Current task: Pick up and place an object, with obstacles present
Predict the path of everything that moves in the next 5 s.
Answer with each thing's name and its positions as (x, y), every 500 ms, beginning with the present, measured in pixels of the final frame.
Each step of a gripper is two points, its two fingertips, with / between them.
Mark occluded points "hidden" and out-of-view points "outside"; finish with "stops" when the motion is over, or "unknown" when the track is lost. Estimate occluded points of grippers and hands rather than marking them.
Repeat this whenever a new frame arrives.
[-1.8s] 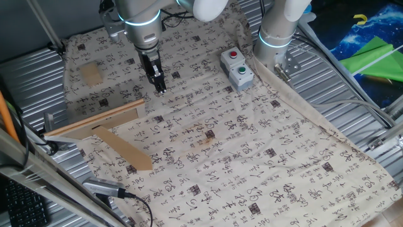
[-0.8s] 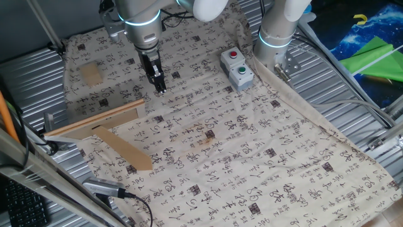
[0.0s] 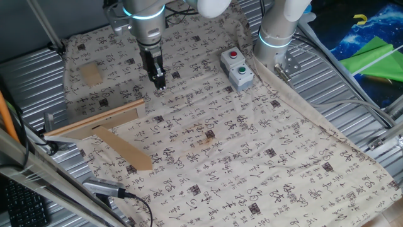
gripper: (160, 90)/(151, 75) (157, 87)/(154, 82) (156, 84)/(156, 84) (157, 83)/(157, 83) (154, 81)/(154, 81) (137, 80)/(137, 80) (116, 77)/(116, 77) (106, 72)/(106, 72) (102, 71)/(102, 71) stops

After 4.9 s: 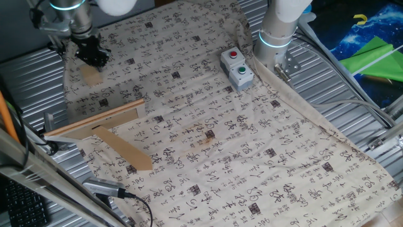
gripper: (102, 71)/(102, 71) (102, 71)/(102, 71) (102, 70)/(102, 70) (100, 72)/(100, 72) (93, 71)/(93, 71) (90, 68)/(90, 68) (89, 66)/(89, 66) (86, 68)/(86, 68) (86, 68)/(86, 68) (88, 69)/(83, 70) (98, 66)/(77, 72)

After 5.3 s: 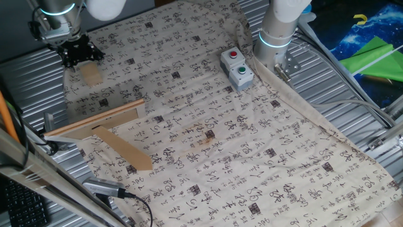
wooden cube: (91, 74) (91, 74) (91, 74) (91, 74) (90, 74) (90, 74) (90, 70) (92, 67) (100, 65) (110, 64) (110, 65)
gripper: (101, 66)/(76, 72) (99, 69)/(79, 74) (99, 71)/(80, 76) (99, 72)/(80, 76) (97, 73)/(83, 76) (97, 72)/(82, 73) (97, 69)/(82, 69) (99, 67)/(85, 63) (108, 65)/(96, 58) (114, 66)/(104, 58) (113, 67)/(106, 57)

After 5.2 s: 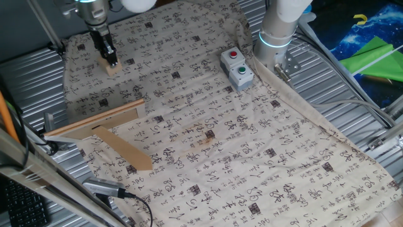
wooden cube: (110, 65) (110, 64) (110, 64) (120, 64) (143, 75) (158, 95) (172, 112) (175, 123) (175, 131) (175, 134) (175, 135)
gripper: (113, 67)/(106, 57) (114, 66)/(105, 56) (114, 65)/(104, 57) (125, 66)/(116, 57) (145, 77)/(137, 67) (161, 97)/(153, 86) (176, 115)/(169, 103) (178, 128)/(172, 114) (178, 134)/(172, 120) (178, 136)/(172, 122) (178, 140)/(172, 125)

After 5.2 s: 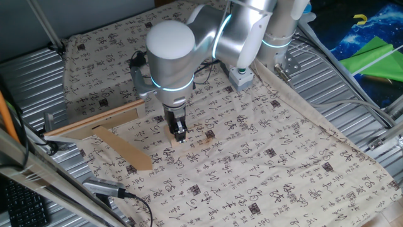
wooden cube: (176, 136) (176, 136) (176, 136) (177, 140) (179, 149) (189, 163) (193, 176) (196, 180) (197, 182) stops
gripper: (179, 138)/(173, 124) (179, 139)/(171, 125) (180, 138)/(170, 126) (181, 137)/(170, 126) (184, 151)/(173, 139) (194, 164)/(184, 150) (197, 180)/(188, 166) (201, 184)/(192, 170) (202, 187)/(194, 172) stops

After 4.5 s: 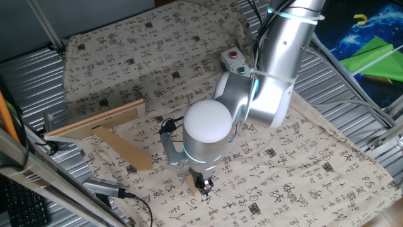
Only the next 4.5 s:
gripper: (202, 189)/(195, 173) (202, 189)/(195, 173) (202, 189)/(195, 174) (202, 189)/(194, 174) (203, 191)/(193, 171) (205, 191)/(194, 170) (209, 180)/(197, 159) (199, 153)/(188, 138) (200, 145)/(189, 131) (200, 148)/(188, 134)

